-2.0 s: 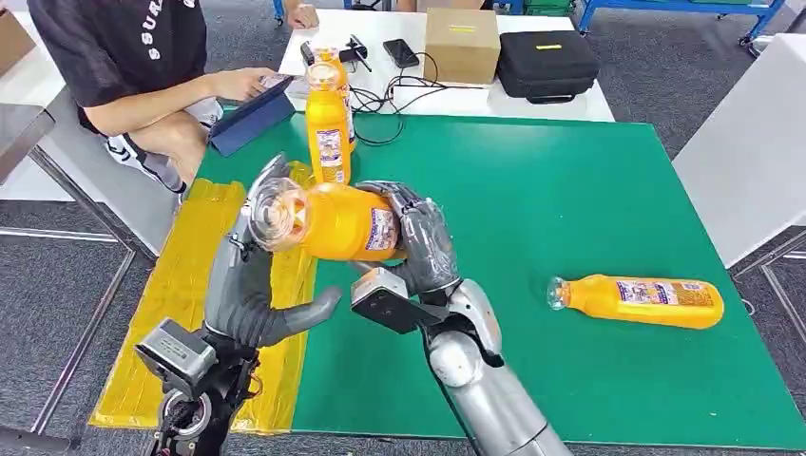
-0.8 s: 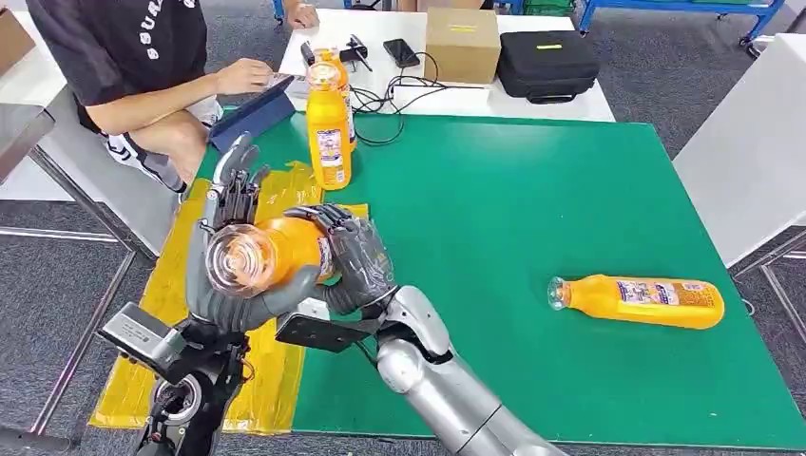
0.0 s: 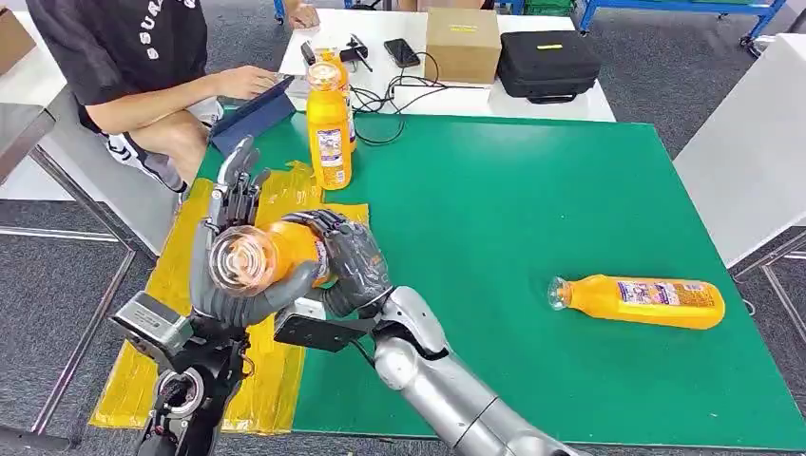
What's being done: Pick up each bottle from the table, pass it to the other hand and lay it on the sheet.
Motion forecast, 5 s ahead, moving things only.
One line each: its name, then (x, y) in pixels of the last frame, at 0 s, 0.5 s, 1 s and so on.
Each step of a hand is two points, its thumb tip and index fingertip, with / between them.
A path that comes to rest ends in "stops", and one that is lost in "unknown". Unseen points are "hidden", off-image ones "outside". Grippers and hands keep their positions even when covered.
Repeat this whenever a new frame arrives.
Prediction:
orange juice bottle: (281, 257) (288, 258) (291, 260) (288, 260) (297, 260) (193, 245) (196, 256) (225, 273) (253, 288) (282, 274) (316, 251)
black smartphone: (401, 53) (401, 53) (401, 53) (401, 53) (401, 53) (401, 53) (399, 48) (398, 42) (395, 29) (401, 15) (406, 19)
left robot hand: (314, 266)/(251, 137) (317, 263)/(306, 223) (321, 262)/(305, 234) (326, 260)/(309, 234) (319, 249)/(298, 229) (257, 255)/(246, 208) (263, 270)/(257, 220) (285, 289)/(284, 240) (307, 304)/(309, 255) (325, 301)/(311, 238) (326, 308)/(308, 229)
right robot hand: (305, 295)/(283, 218) (309, 299)/(297, 223) (310, 299)/(302, 223) (293, 305)/(295, 195) (302, 291)/(322, 181) (348, 240)/(419, 125) (440, 220)/(546, 119) (542, 209)/(680, 126) (628, 204)/(789, 137) (636, 215)/(792, 153) (629, 221)/(770, 153)
second person's hand: outside outside outside outside (413, 28)/(422, 32) (395, 39)/(403, 46) (393, 39)/(402, 48) (394, 36)/(404, 46) (395, 29)/(403, 39) (400, 17)/(398, 31) (405, 15)/(406, 34)

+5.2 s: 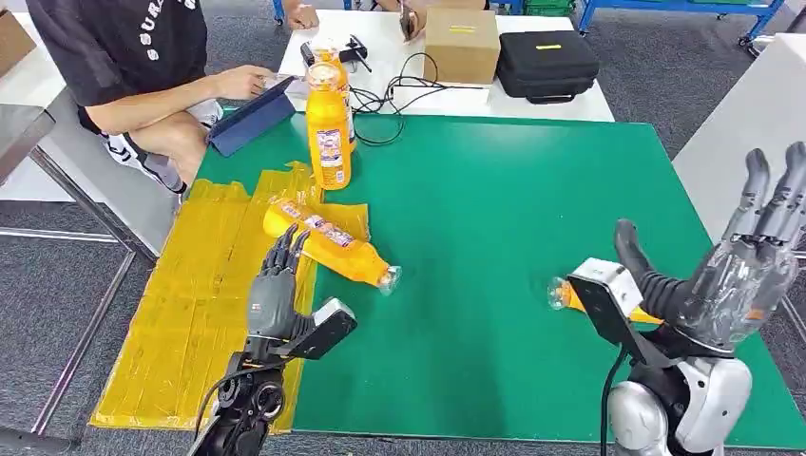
orange juice bottle: (329, 243) (326, 248) (324, 252) (324, 252) (324, 252) (324, 252) (320, 241) (301, 189) (282, 137) (275, 116) (275, 116)
orange juice bottle: (639, 301) (639, 301) (639, 301) (639, 301) (639, 306) (639, 310) (630, 306) (584, 268) (537, 229) (474, 189) (386, 165)
black smartphone: (405, 21) (400, 22) (389, 18) (389, 4) (400, 4) (411, 4) (419, 4) (416, 4) (413, 4) stops
left robot hand: (321, 315)/(307, 231) (301, 282)/(251, 208) (276, 266)/(212, 195) (271, 267)/(206, 199) (269, 267)/(206, 200) (268, 266)/(205, 201) (267, 266)/(204, 202) (269, 270)/(206, 205) (271, 273)/(207, 208) (297, 276)/(242, 193) (329, 277)/(283, 171)
right robot hand: (625, 223)/(756, 151) (586, 276)/(613, 195) (589, 297)/(609, 224) (597, 302)/(612, 238) (615, 317)/(622, 254) (633, 331)/(632, 270) (638, 336)/(632, 277) (590, 300)/(596, 244) (542, 265)/(559, 211) (469, 229)/(502, 174) (376, 208)/(419, 148)
human hand of person in black shirt on the left: (264, 89)/(277, 74) (264, 90)/(277, 79) (258, 88)/(267, 74) (264, 88)/(278, 77) (272, 116)/(275, 120) (279, 143)/(272, 163) (285, 164)/(272, 195) (286, 157)/(282, 181) (288, 151)/(292, 167) (277, 119)/(287, 121) (260, 78)/(275, 67)
second person's hand: (404, 15)/(409, 35) (405, 12)/(408, 33) (395, 6)/(399, 25) (389, 6)/(379, 14) (397, 7)/(394, 19) (404, 8)/(410, 24) (410, 9)/(421, 27) (406, 9)/(419, 26) (403, 10)/(417, 25) (401, 11)/(413, 23) (399, 13)/(409, 23)

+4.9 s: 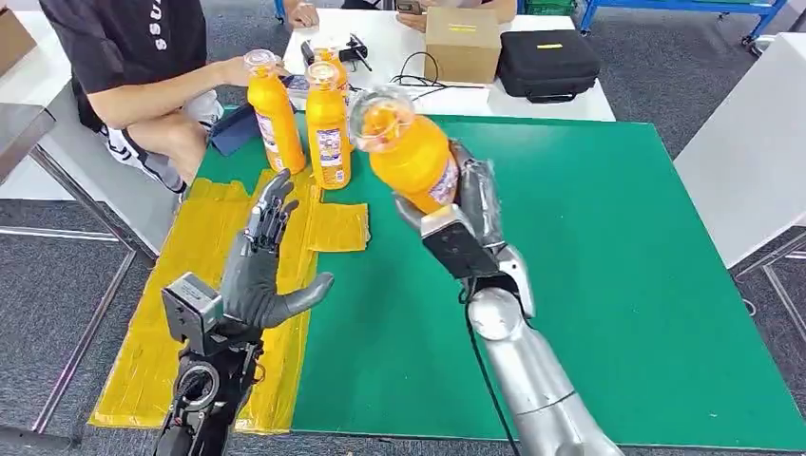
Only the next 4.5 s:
orange juice bottle: (413, 156) (278, 200) (246, 219) (213, 238) (201, 244) (202, 240) (202, 240) (221, 243) (261, 242) (284, 243)
black smartphone: (408, 6) (407, 8) (407, 8) (407, 8) (406, 8) (406, 8) (395, 11) (384, 21) (390, 29) (391, 25)
left robot hand: (330, 277)/(287, 171) (324, 275)/(267, 170) (302, 269)/(258, 182) (281, 263)/(248, 194) (270, 256)/(242, 197) (267, 249)/(238, 194) (242, 261)/(226, 197) (234, 286)/(238, 206) (281, 280)/(287, 211) (303, 273)/(310, 216)
right robot hand: (397, 199)/(447, 142) (291, 244)/(309, 171) (280, 256)/(279, 185) (269, 267)/(250, 200) (271, 270)/(260, 192) (282, 267)/(297, 171) (364, 242)/(424, 143) (501, 207)/(614, 130) (528, 203)/(653, 138) (511, 197)/(637, 123)
human hand of person in black shirt on the left: (261, 79)/(276, 68) (258, 73)/(271, 60) (224, 97)/(234, 104) (189, 120)/(197, 147) (163, 133)/(169, 161) (143, 139)/(147, 156) (137, 138)/(139, 150) (154, 135)/(156, 149) (170, 136)/(174, 153) (180, 127)/(184, 148)
human hand of person in black shirt on the right: (295, 24)/(310, 25) (295, 24)/(310, 25) (256, 41)/(269, 45) (218, 59)/(228, 65) (207, 74)/(216, 82) (215, 89)/(223, 97) (221, 99)/(230, 106) stops
second person's hand: (399, 13)/(409, 23) (399, 13)/(405, 23) (399, 13)/(405, 22) (398, 13)/(404, 22) (398, 12)/(403, 21) (397, 12)/(401, 21) (393, 13)/(387, 25) (389, 17)/(372, 37) (393, 19)/(376, 45) (397, 18)/(376, 43)

